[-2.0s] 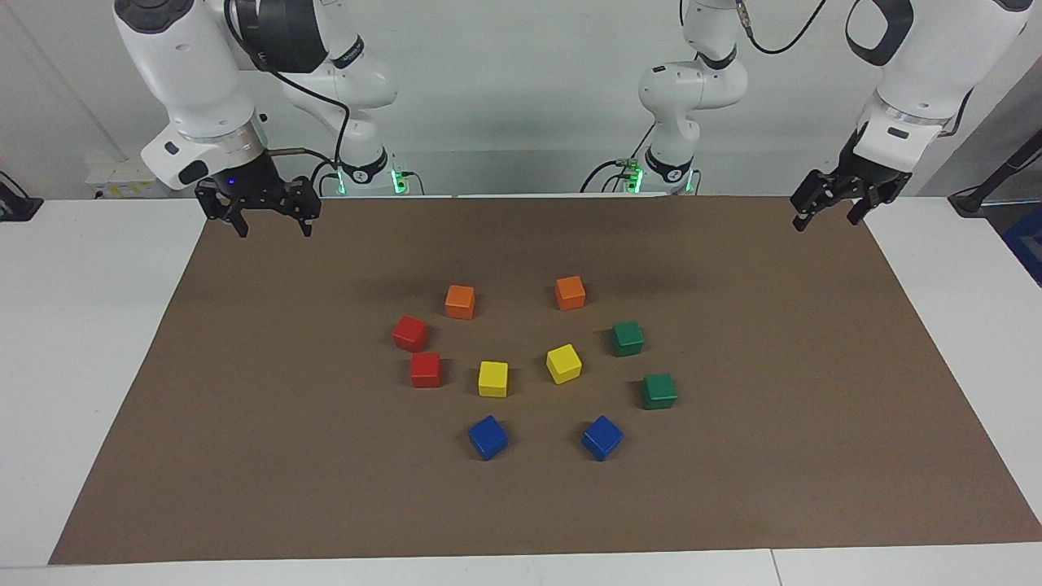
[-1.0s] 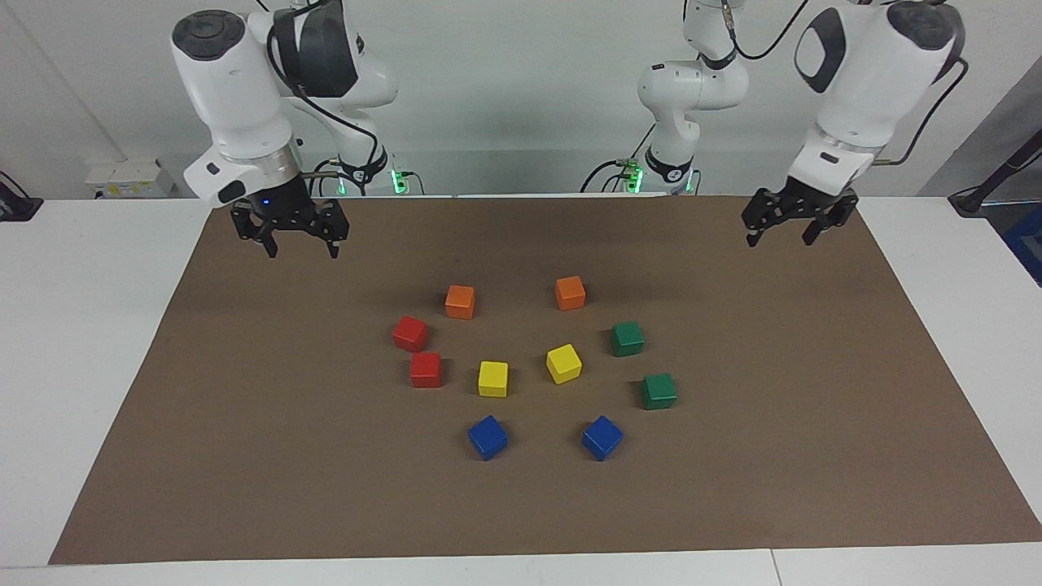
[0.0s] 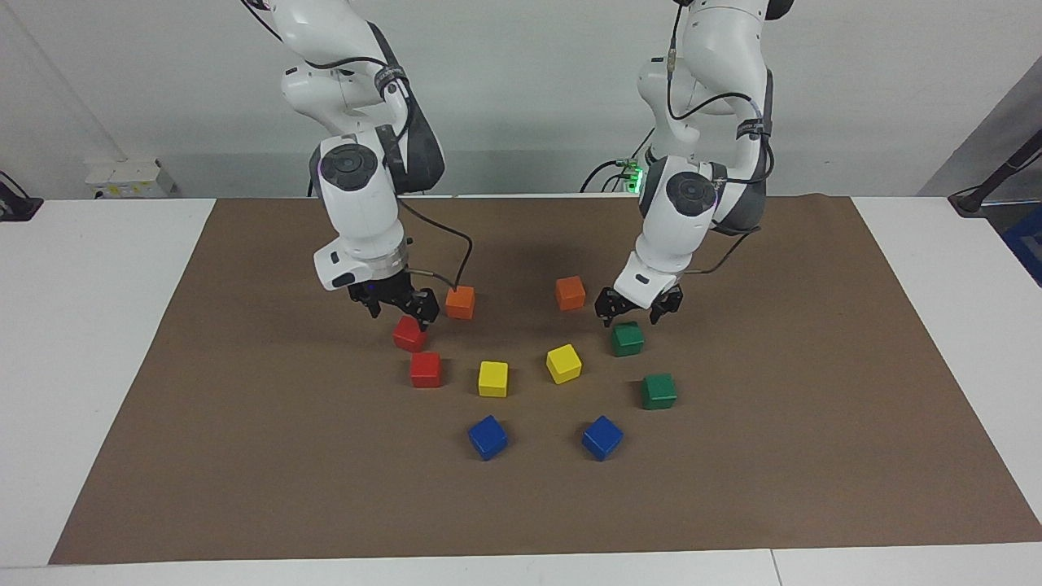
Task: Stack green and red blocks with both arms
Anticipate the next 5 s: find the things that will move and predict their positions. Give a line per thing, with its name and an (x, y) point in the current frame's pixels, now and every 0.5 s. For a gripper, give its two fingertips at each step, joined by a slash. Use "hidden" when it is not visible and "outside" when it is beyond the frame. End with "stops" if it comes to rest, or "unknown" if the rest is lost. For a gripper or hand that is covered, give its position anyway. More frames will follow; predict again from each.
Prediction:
red block: (410, 334) (410, 334) (409, 334) (409, 334) (409, 334) (409, 334) (378, 340) (323, 352) (277, 358) (266, 359) (269, 358)
green block: (627, 339) (627, 339) (627, 339) (622, 342) (703, 334) (813, 320) (832, 325) (823, 336) stops
robot's left gripper: (607, 325)/(650, 322) (599, 335)/(640, 330) (597, 339)/(634, 334) (608, 342)/(631, 339) (672, 335)/(697, 332) (802, 316)/(827, 315) (811, 322)/(835, 321) (805, 333)/(830, 333) (804, 334)/(831, 335) (812, 324)/(856, 328) (756, 336)/(804, 334)
robot's right gripper: (378, 315)/(423, 328) (381, 320)/(424, 332) (383, 322)/(424, 335) (384, 324)/(424, 336) (385, 324)/(425, 336) (387, 325)/(426, 336) (394, 330)/(419, 335) (323, 349)/(351, 347) (252, 359)/(281, 354) stops

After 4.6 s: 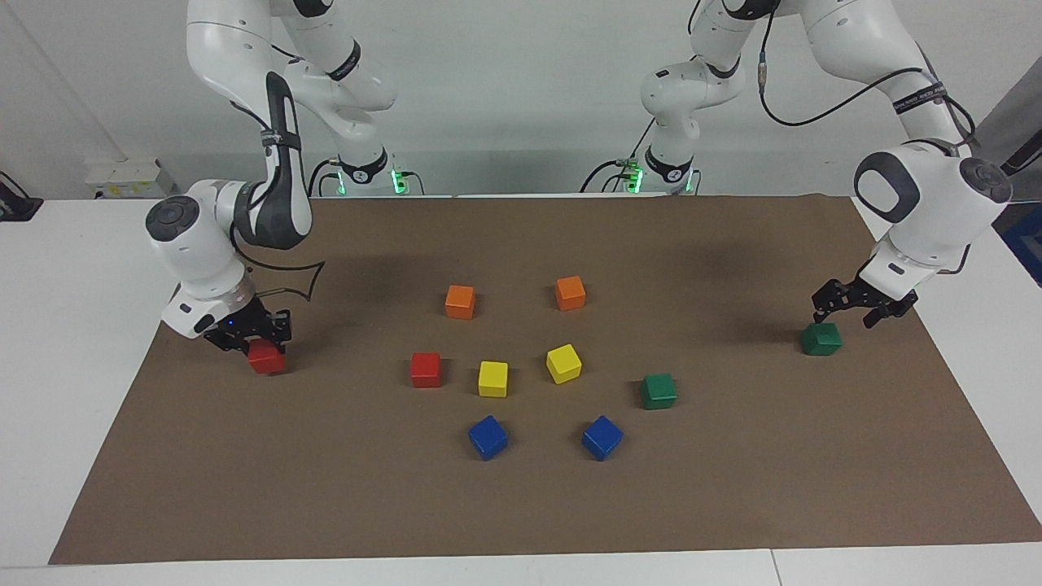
green block: (658, 391) (658, 391) (658, 391) (658, 391) (658, 391) (662, 391) (735, 362) (821, 324) (844, 313) (840, 316) (836, 321)
robot's left gripper: (819, 321)/(865, 324) (735, 340)/(783, 338) (659, 370)/(706, 371) (652, 393)/(698, 393) (646, 397)/(692, 398) (648, 401)/(674, 402) (702, 381)/(730, 380) (817, 322)/(846, 324) (832, 319)/(859, 321) (823, 324)/(849, 325) (822, 328)/(848, 328)
robot's right gripper: (252, 356)/(280, 351) (257, 356)/(284, 352) (258, 359)/(286, 355) (247, 359)/(295, 352) (230, 333)/(284, 326) (329, 309)/(384, 309) (399, 331)/(449, 337) (397, 348)/(445, 355) (401, 356)/(447, 363) (401, 364)/(446, 369) (410, 369)/(438, 371)

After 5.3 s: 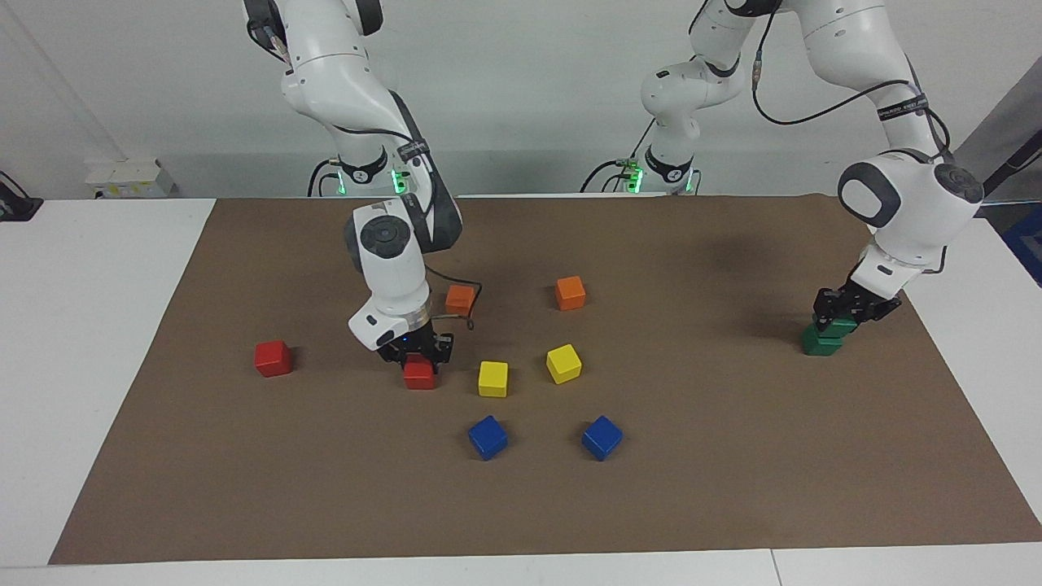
red block: (418, 371) (265, 323) (263, 331) (260, 340) (261, 350) (262, 351) (260, 349) stops
robot's left gripper: (823, 330)/(848, 330) (821, 333)/(851, 334) (817, 324)/(861, 326) (846, 293)/(896, 295) (843, 252)/(892, 248) (832, 231)/(879, 227) (822, 222)/(869, 218) (802, 223)/(854, 220) (804, 228)/(856, 224) stops
robot's right gripper: (376, 368)/(403, 367) (231, 324)/(264, 319) (229, 334)/(260, 328) (247, 341)/(278, 336) (249, 352)/(278, 347) (252, 352)/(282, 348) (247, 350)/(276, 346) (249, 348)/(277, 344) (249, 345)/(277, 341) (249, 345)/(277, 340) (239, 345)/(286, 337)

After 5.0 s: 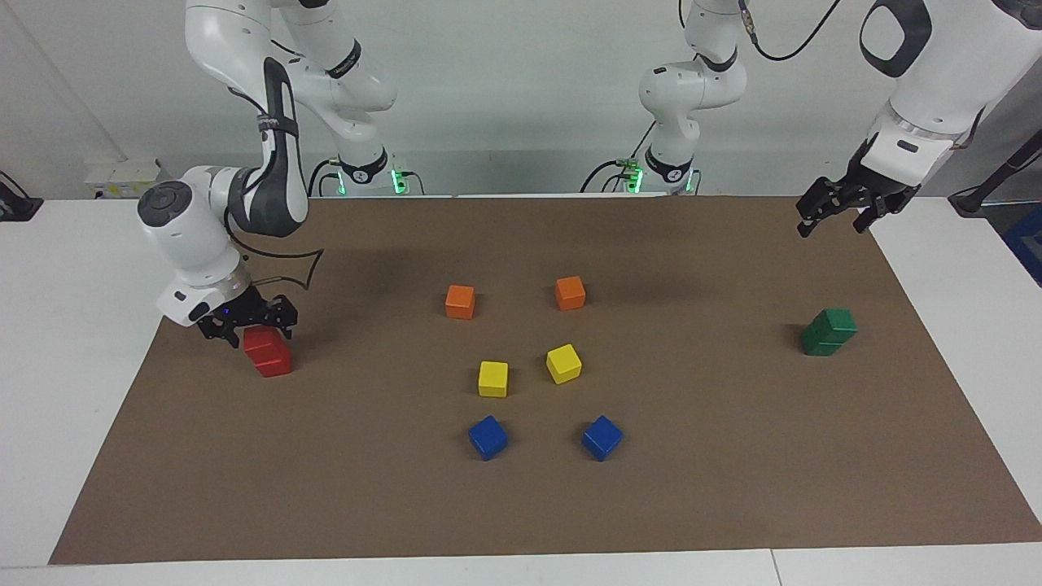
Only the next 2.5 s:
robot's right gripper: (238, 345)/(287, 337) (242, 341)/(292, 334) (242, 252)/(301, 245) (237, 201)/(297, 195) (234, 211)/(293, 206) (233, 218)/(292, 213)

